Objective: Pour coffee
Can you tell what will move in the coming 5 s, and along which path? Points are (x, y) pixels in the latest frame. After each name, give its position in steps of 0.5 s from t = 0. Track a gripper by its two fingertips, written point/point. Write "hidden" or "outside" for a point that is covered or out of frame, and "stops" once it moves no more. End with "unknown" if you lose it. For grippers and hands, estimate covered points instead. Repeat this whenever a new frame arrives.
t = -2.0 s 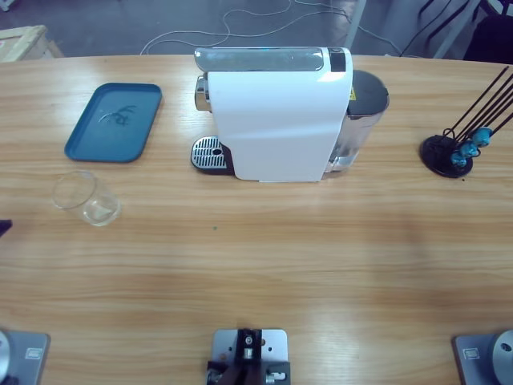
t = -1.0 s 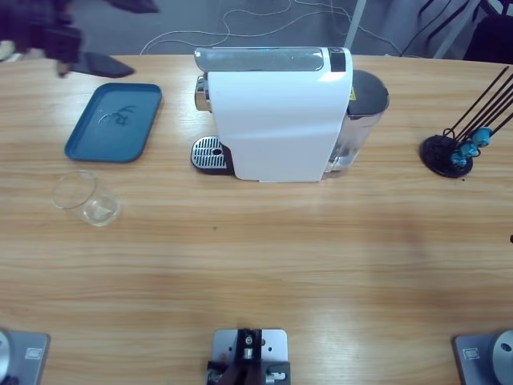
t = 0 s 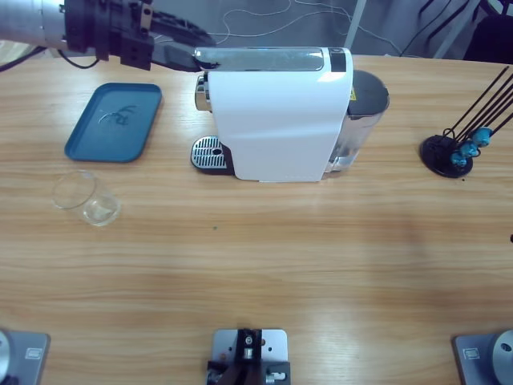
silver coffee machine lid: (259, 59) (318, 22) stops
blue coffee capsule: (482, 136) (482, 136) (482, 136) (482, 136) (482, 136) (482, 136) hidden hidden (331, 31) (214, 18) (228, 33)
left gripper: (206, 67)/(216, 43) outside outside (62, 148)/(18, 92) (72, 151)/(29, 98) (79, 152)/(35, 101) (81, 153)/(37, 103) (81, 157)/(38, 107) (66, 166)/(24, 115) (51, 173)/(10, 121) (58, 178)/(17, 127)
right gripper: (511, 238)/(511, 224) (510, 215)/(511, 201) (489, 182)/(502, 172) (467, 150)/(491, 144) (468, 140)/(487, 134) (470, 136)/(481, 128) outside outside (323, 51)/(342, 21) (218, 36)/(225, 9) (231, 51)/(236, 24)

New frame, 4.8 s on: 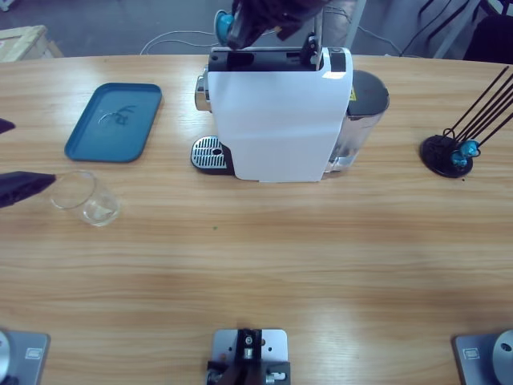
silver coffee machine lid: (318, 22) (318, 22) (318, 22) (318, 22) (318, 22) (317, 22) (308, 20) (264, 37) (257, 52) (259, 58) (259, 59)
blue coffee capsule: (227, 28) (230, 41) hidden hidden hidden hidden hidden hidden hidden hidden hidden
left gripper: (56, 177)/(15, 126) (60, 179)/(20, 128) (61, 180)/(20, 129) (61, 180)/(21, 130) (48, 175)/(9, 124) (33, 168)/(0, 117) (12, 159)/(0, 109) (8, 159)/(0, 108) (11, 167)/(0, 117) (12, 163)/(0, 114) (68, 184)/(21, 173)
right gripper: (229, 46)/(235, 18) (233, 60)/(238, 32) (235, 66)/(243, 34) (233, 76)/(249, 33) outside outside outside (216, 28)/(223, 16) (215, 45)/(220, 33) (224, 59)/(230, 43) (400, 58)/(428, 32)

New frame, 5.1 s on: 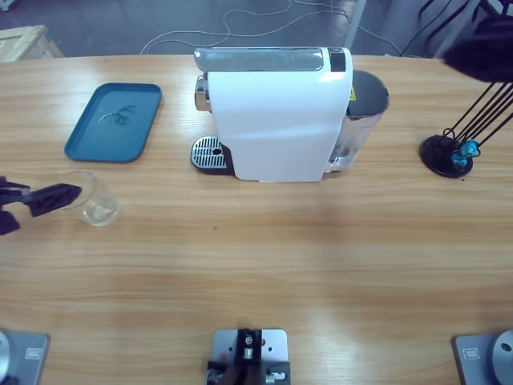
clear glass cup: (87, 198) (87, 198) (84, 193) (82, 187) (123, 153) (170, 124) (192, 137) (198, 138) (198, 138) (197, 141) (196, 142)
left gripper: (82, 189)/(26, 188) (115, 194)/(69, 184) (116, 191)/(70, 177) (117, 188)/(70, 171) (152, 170)/(126, 130) (194, 142)/(177, 102) (214, 152)/(200, 116) (221, 151)/(208, 117) (221, 154)/(208, 117) (173, 143)/(151, 102) (133, 169)/(102, 130)
right gripper: (443, 57)/(477, 29) (507, 87)/(511, 64) outside outside outside outside outside outside outside outside outside

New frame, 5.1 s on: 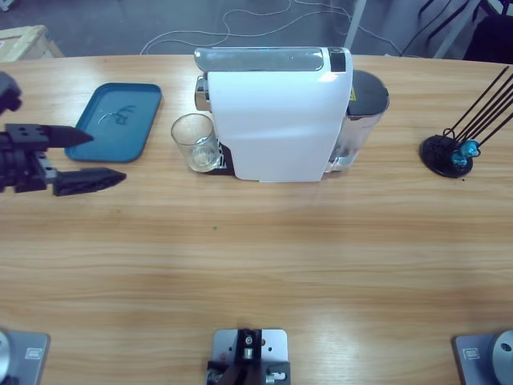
left gripper: (127, 176)/(94, 138) (123, 181)/(88, 148) (127, 183)/(92, 149) (127, 183)/(92, 149) (127, 183)/(93, 149) (128, 183)/(93, 150) (130, 184)/(95, 152) (133, 188)/(99, 156) (135, 189)/(101, 156) (136, 189)/(103, 157) (138, 190)/(105, 157)
right gripper: outside outside (345, 19)/(347, 15) (337, 33)/(339, 29) (336, 39)/(338, 35) (335, 46)/(338, 42) (335, 50)/(337, 46) outside outside outside outside

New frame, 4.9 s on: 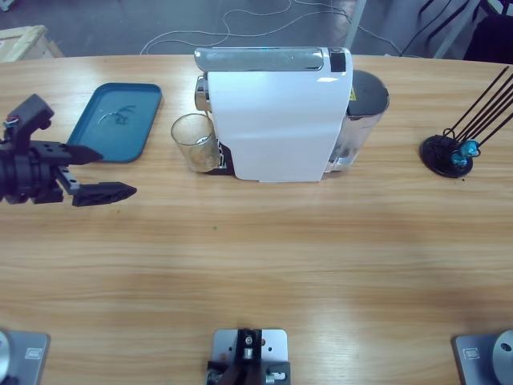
left gripper: (137, 190)/(104, 157) (142, 189)/(109, 156) (146, 187)/(114, 155) (151, 185)/(119, 154) (149, 183)/(116, 151) (147, 180)/(114, 148) (146, 173)/(112, 139) (137, 135)/(100, 99) (127, 116)/(86, 82) (150, 136)/(123, 87) (195, 148)/(176, 101)
right gripper: outside outside outside (415, 106)/(472, 76) (467, 104)/(508, 77) (464, 115)/(500, 85) (443, 145)/(482, 107) (440, 147)/(479, 110) (434, 153)/(474, 116) (438, 166)/(472, 124) (442, 172)/(475, 128)

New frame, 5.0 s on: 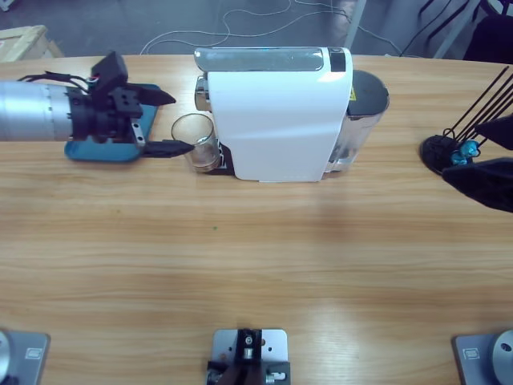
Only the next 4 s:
clear glass cup: (196, 142) (196, 141) (193, 138) (175, 129) (157, 120) (138, 111) (118, 102) (107, 97) (107, 97)
left gripper: (195, 148)/(176, 101) (204, 148)/(187, 105) (208, 146)/(191, 106) (192, 136)/(173, 101) (176, 125)/(154, 95) (150, 107)/(122, 83) (122, 88)/(86, 70) (90, 106)/(52, 86) (51, 181)/(22, 144)
right gripper: (442, 172)/(475, 128) (436, 183)/(470, 137) (433, 191)/(467, 143) (437, 190)/(470, 143) (441, 189)/(473, 142) (433, 186)/(467, 139) (422, 181)/(458, 135) (426, 180)/(465, 135) (450, 186)/(495, 140)

